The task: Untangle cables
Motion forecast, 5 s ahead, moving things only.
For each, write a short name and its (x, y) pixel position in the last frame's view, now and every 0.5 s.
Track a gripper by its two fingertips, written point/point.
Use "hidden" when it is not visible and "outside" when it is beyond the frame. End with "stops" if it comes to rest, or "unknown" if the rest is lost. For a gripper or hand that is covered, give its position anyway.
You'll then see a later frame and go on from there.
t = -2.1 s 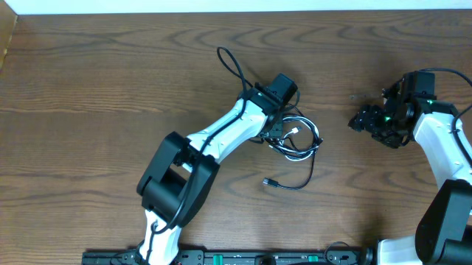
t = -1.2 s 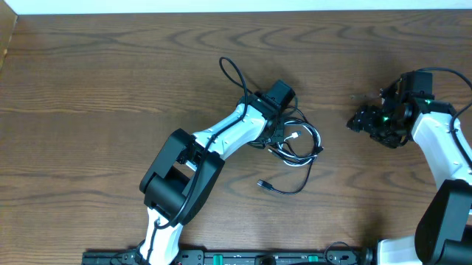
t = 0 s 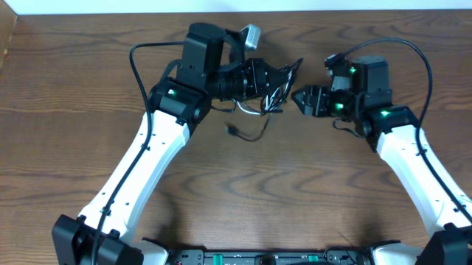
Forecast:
white cable: (264, 99) (296, 100) (310, 122) (297, 119) (278, 118) (276, 129) (279, 131) (282, 124) (280, 124) (278, 124) (294, 130)
short black USB cable: (264, 110) (304, 118) (308, 138) (295, 133) (280, 129) (278, 138) (279, 139) (280, 135) (281, 133) (282, 130) (300, 142)
long black cable: (277, 88) (304, 88) (306, 115) (292, 112) (272, 110) (271, 122) (275, 124) (278, 121) (278, 121) (278, 121) (291, 132)
robot's left gripper: (288, 78)/(289, 78) (287, 71)/(288, 70) (235, 60)/(236, 59) (259, 87)/(264, 86) (247, 82)/(269, 87) (257, 96)/(278, 112) (263, 102)/(271, 108) (257, 101)/(258, 102) (246, 98)/(248, 98) (254, 119)/(255, 119) (271, 125)/(272, 125)
robot's right gripper: (292, 93)/(312, 94) (303, 98)/(319, 104) (334, 120)/(334, 120) (301, 108)/(301, 108) (291, 112)/(291, 112) (288, 121)/(288, 121) (289, 123)/(289, 123) (296, 129)/(296, 129) (326, 126)/(328, 126) (301, 112)/(314, 112) (295, 105)/(307, 105)

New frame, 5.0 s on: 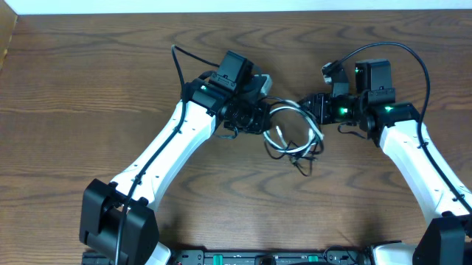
white cable: (294, 130) (296, 124) (284, 125) (271, 126) (276, 126) (280, 126) (282, 127) (279, 130) (277, 134) stops
short black USB cable: (300, 142) (303, 137) (287, 137) (271, 137) (276, 137) (280, 138) (282, 140) (280, 144) (280, 146) (283, 148) (284, 147)
long black cable: (291, 132) (298, 127) (286, 127) (274, 126) (278, 125) stops
robot's left gripper: (271, 125)/(272, 125) (276, 118)/(277, 118) (253, 120)/(254, 120) (252, 121)/(253, 122) (263, 126)/(264, 126) (265, 125)/(266, 125) (265, 125)/(266, 126) (272, 121)/(273, 121) (277, 124)/(278, 125) stops
robot's right gripper: (295, 105)/(307, 105) (303, 102)/(315, 105) (301, 106)/(310, 105) (301, 113)/(310, 109) (293, 120)/(303, 115) (321, 123)/(327, 123) (312, 112)/(328, 112) (286, 117)/(299, 113) (293, 113)/(308, 111) (291, 110)/(303, 108) (277, 104)/(289, 102)

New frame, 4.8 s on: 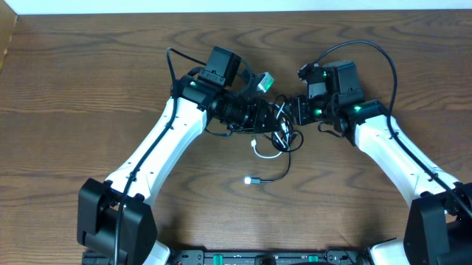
white cable: (274, 135) (275, 135) (276, 138) (277, 123) (283, 123) (291, 131) (291, 131) (292, 131) (296, 134) (299, 135) (301, 135)
short black USB cable: (283, 147) (286, 146) (290, 145) (290, 132) (296, 134) (303, 143) (304, 144) (304, 142) (309, 143) stops
long black cable: (281, 126) (280, 126) (280, 123) (277, 110) (275, 113) (274, 124) (277, 127) (283, 127) (284, 133) (287, 135) (290, 134)
robot's left gripper: (279, 128)/(280, 128) (281, 128)/(282, 128) (276, 122)/(277, 122) (271, 108)/(272, 108) (250, 117)/(251, 116) (233, 117)/(234, 117) (241, 121)/(244, 121) (263, 124)/(274, 125) (258, 138)/(271, 137) (274, 143)/(288, 141) (273, 150)/(284, 148)
robot's right gripper: (282, 106)/(295, 103) (275, 99)/(287, 97) (274, 103)/(286, 100) (268, 101)/(279, 95) (314, 122)/(317, 122) (311, 126)/(315, 126) (310, 122)/(313, 123) stops

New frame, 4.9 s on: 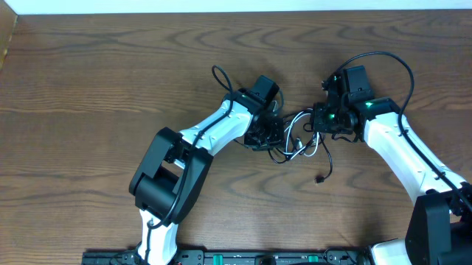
white cable: (301, 136) (300, 132) (299, 127) (295, 122) (277, 130) (273, 132) (297, 151) (317, 166) stops
short black USB cable: (311, 144) (312, 143) (313, 142) (313, 143) (292, 144) (296, 146) (313, 163) (327, 177) stops
long black cable: (290, 135) (291, 130) (293, 124) (288, 117) (274, 119) (267, 124) (282, 142) (294, 155) (294, 155) (294, 156) (299, 157)
robot's left gripper: (274, 148)/(285, 147) (280, 149)/(281, 149) (270, 107)/(271, 107) (247, 98)/(248, 98) (244, 104)/(245, 104) (227, 107)/(229, 107) (226, 119)/(234, 119) (249, 113)/(259, 114) (289, 139)/(303, 145) (295, 143)/(312, 153) (300, 139)/(314, 148)
robot's right gripper: (311, 120)/(315, 121) (312, 120)/(315, 121) (327, 126)/(331, 127) (331, 124)/(335, 125) (302, 117)/(306, 116) (303, 114)/(306, 113) (310, 123)/(327, 122) (330, 120)/(362, 126) (345, 120)/(377, 129) stops

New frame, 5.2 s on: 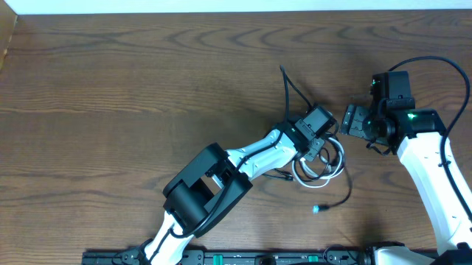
white cable: (319, 163) (285, 153) (277, 138) (275, 128) (275, 119) (266, 106) (244, 111) (219, 117) (211, 114) (223, 90) (219, 70)
short black USB cable: (327, 171) (297, 163) (287, 149) (280, 141) (282, 135) (306, 120) (308, 111) (296, 106) (271, 104) (266, 103) (263, 104)
long black cable: (302, 158) (267, 160) (259, 147) (256, 142) (262, 138) (274, 123) (249, 125) (225, 125) (221, 123) (235, 108) (230, 87)
robot's left gripper: (306, 141)/(307, 142) (275, 135)/(276, 136) (270, 118)/(271, 118) (269, 113)/(270, 113) (268, 113)/(269, 113) (207, 107)/(208, 107) (189, 108)/(191, 107) (145, 100)/(146, 99) (143, 96)/(144, 95) (197, 49)/(198, 49) (188, 25)/(189, 25)
robot's right gripper: (346, 121)/(377, 130) (328, 110)/(356, 116) (290, 109)/(311, 107) (287, 114)/(309, 109) (301, 117)/(301, 117) (350, 134)/(350, 134) (346, 122)/(346, 122) (417, 106)/(417, 106) (442, 118)/(443, 118) (357, 96)/(380, 97) (301, 92)/(320, 91)

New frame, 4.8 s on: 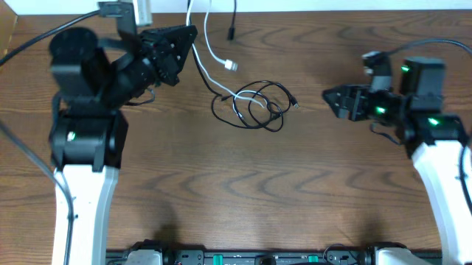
white cable: (221, 71) (216, 69) (206, 78) (199, 89) (159, 88) (125, 83) (184, 108) (209, 119) (235, 130) (251, 137) (251, 137)
short black USB cable: (265, 103) (260, 106) (289, 104) (330, 103) (396, 117) (410, 129) (399, 118) (386, 93) (372, 68) (387, 57) (442, 66)
long black cable: (234, 88) (225, 85) (215, 91) (204, 101) (173, 128) (154, 146) (181, 151) (198, 158) (215, 164) (225, 168) (225, 168)
robot's left gripper: (192, 28)/(193, 29) (183, 9)/(184, 9) outside (86, 31)/(87, 30) (64, 43)/(65, 42) (88, 38)/(90, 38) (216, 74)/(217, 74) (255, 104)/(268, 105) (249, 106)/(277, 108) stops
robot's right gripper: (322, 93)/(343, 91) (277, 104)/(292, 103) (266, 120)/(266, 120) (358, 95)/(358, 95) (435, 108)/(435, 108) (422, 106)/(422, 106) (405, 105)/(405, 105) (374, 100)/(374, 100) (362, 54)/(362, 54) outside outside

